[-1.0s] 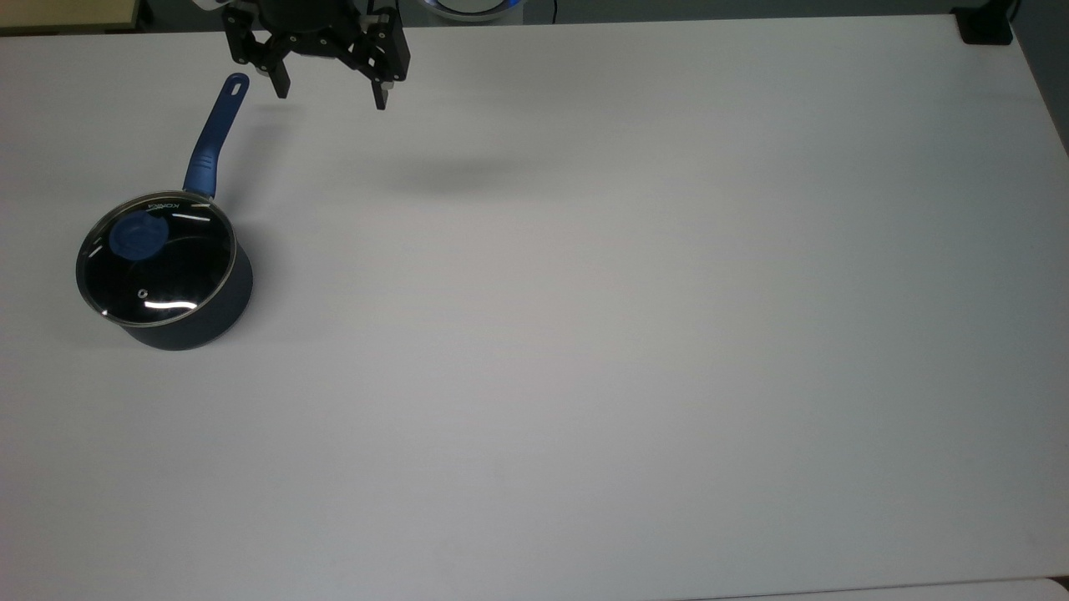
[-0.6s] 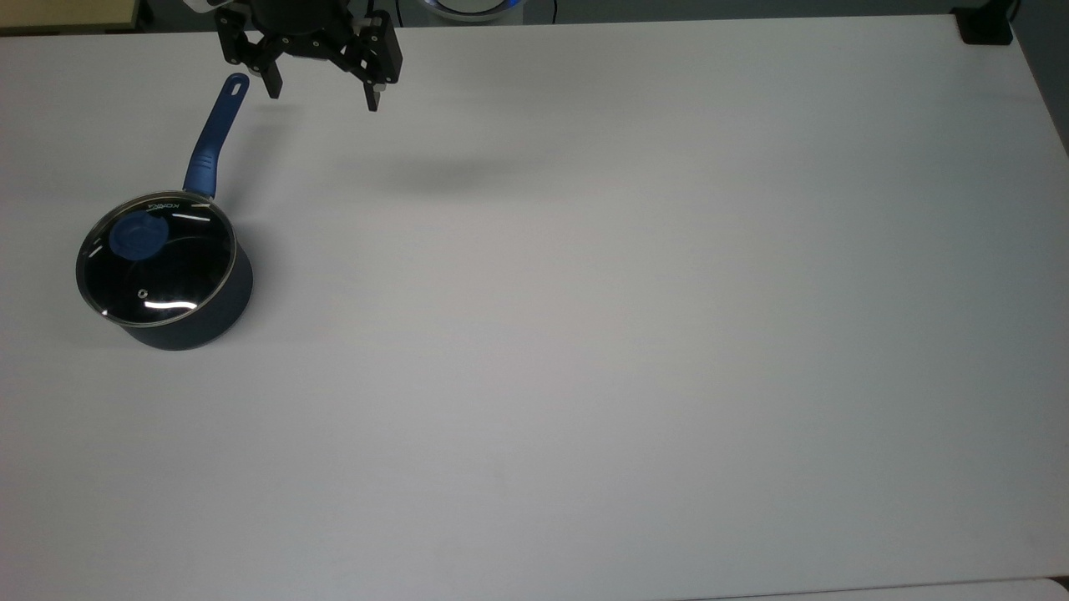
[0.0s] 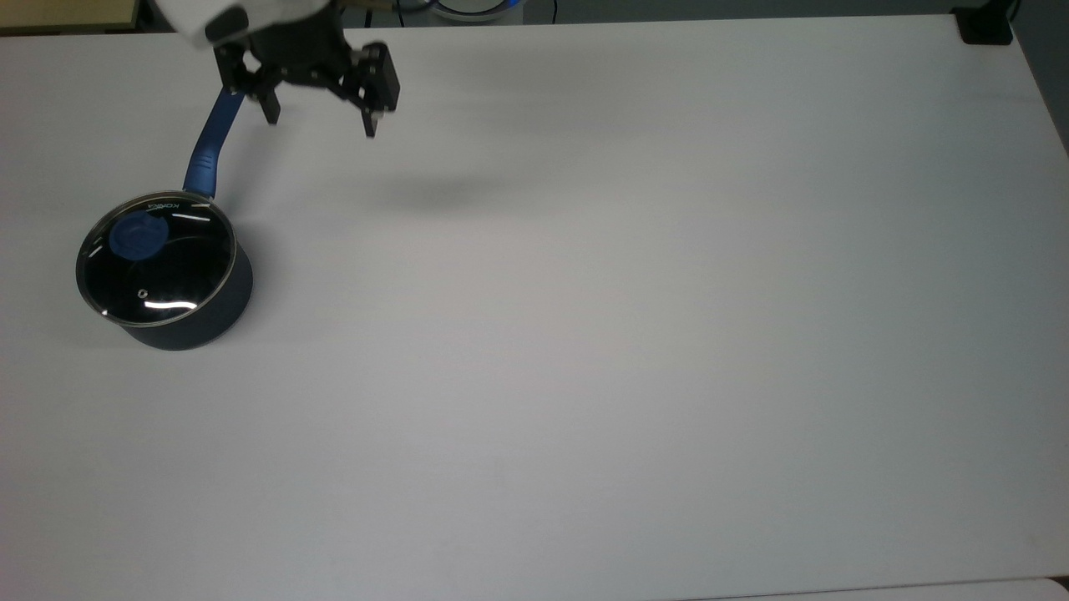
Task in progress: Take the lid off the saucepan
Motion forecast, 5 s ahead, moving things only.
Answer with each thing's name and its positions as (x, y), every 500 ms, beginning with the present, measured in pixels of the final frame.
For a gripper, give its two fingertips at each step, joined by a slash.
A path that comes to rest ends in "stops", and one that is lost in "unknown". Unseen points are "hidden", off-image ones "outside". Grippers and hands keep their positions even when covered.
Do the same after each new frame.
glass lid with blue knob: (154, 255) (154, 255) (154, 255) (153, 255) (152, 255) (152, 255) (153, 256) (153, 257) (157, 244) (272, 231) (408, 233)
gripper: (277, 115)/(366, 126) (176, 177)/(260, 202) (104, 203)/(178, 235) (86, 207)/(156, 241) (78, 215)/(146, 250) (91, 216)/(162, 246) (109, 225)/(180, 252) (121, 232)/(172, 250) (117, 225)/(168, 242) (217, 206)/(274, 215) (377, 208)/(431, 212)

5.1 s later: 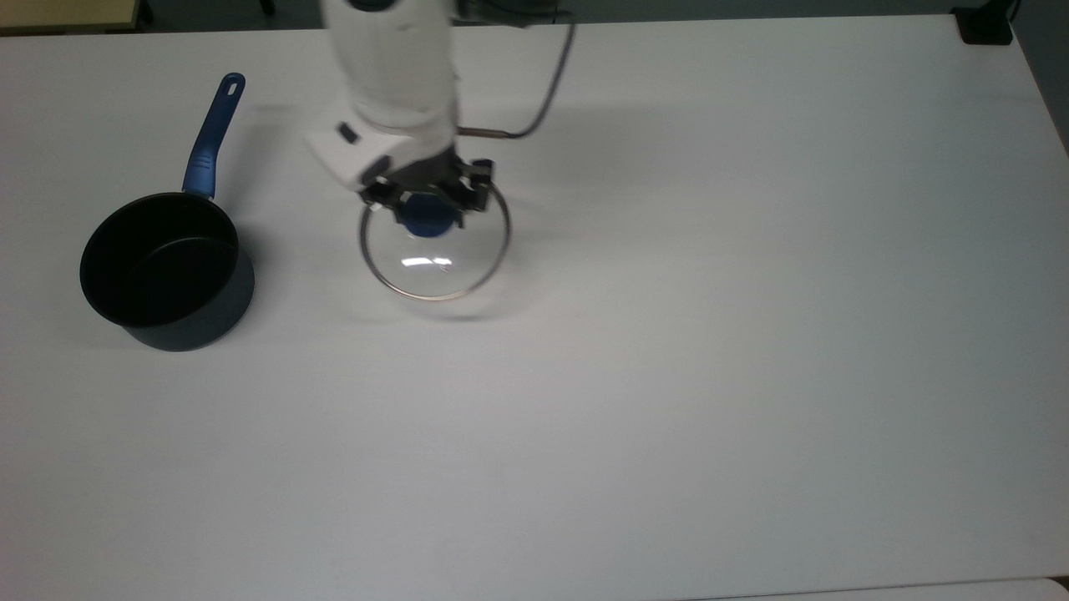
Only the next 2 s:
glass lid with blue knob: (434, 234) (469, 259) (477, 288) stops
gripper: (402, 215)/(457, 219) (443, 239)/(495, 245) (452, 272)/(501, 281) (440, 266)/(512, 278) (359, 175)/(439, 193)

